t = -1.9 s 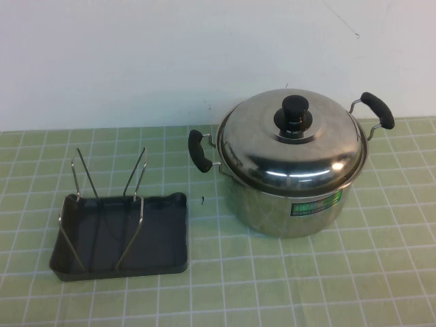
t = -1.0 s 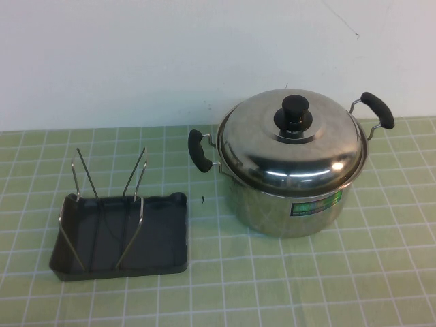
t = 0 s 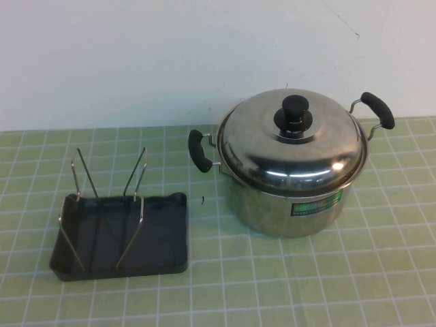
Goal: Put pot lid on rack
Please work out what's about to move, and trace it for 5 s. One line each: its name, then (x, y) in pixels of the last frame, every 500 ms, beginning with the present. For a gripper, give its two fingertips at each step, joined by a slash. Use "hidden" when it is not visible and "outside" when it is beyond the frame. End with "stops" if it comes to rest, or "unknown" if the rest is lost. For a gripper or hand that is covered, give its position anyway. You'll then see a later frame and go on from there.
steel pot lid with black knob: (292, 139) (292, 139) (292, 139) (292, 139) (292, 139) (289, 135) (269, 103) (202, 104) (102, 206) (60, 252) (44, 211)
robot's left gripper: outside outside outside outside outside outside outside outside (3, 298)/outside (7, 316)/outside outside
robot's right gripper: outside outside outside (389, 65)/(389, 65) (286, 99)/(308, 81) (283, 117)/(301, 105) (291, 57)/(312, 42) (156, 88)/(175, 57) (56, 226)/(74, 184) (48, 228)/(68, 182) (40, 195)/(63, 115)

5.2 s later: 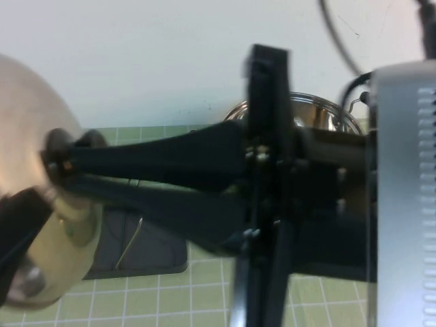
steel pot lid with black knob: (33, 181) (84, 155) (94, 165) (104, 175) (112, 183) stops
black tray rack with wire holders: (119, 226) (119, 226) (124, 224) (129, 222) (133, 220) stops
robot's left gripper: (30, 206)/(36, 207) (102, 161)/(108, 161) (127, 180)/(132, 179) (121, 181)/(151, 183) (41, 78)/(84, 87) outside outside (11, 309)/(12, 309) (18, 321)/(19, 321) outside outside
robot's right gripper: (85, 175)/(88, 160) (246, 117)/(247, 115) (246, 124)/(246, 123) (236, 130)/(236, 128) (253, 96)/(253, 95) outside outside outside outside outside outside

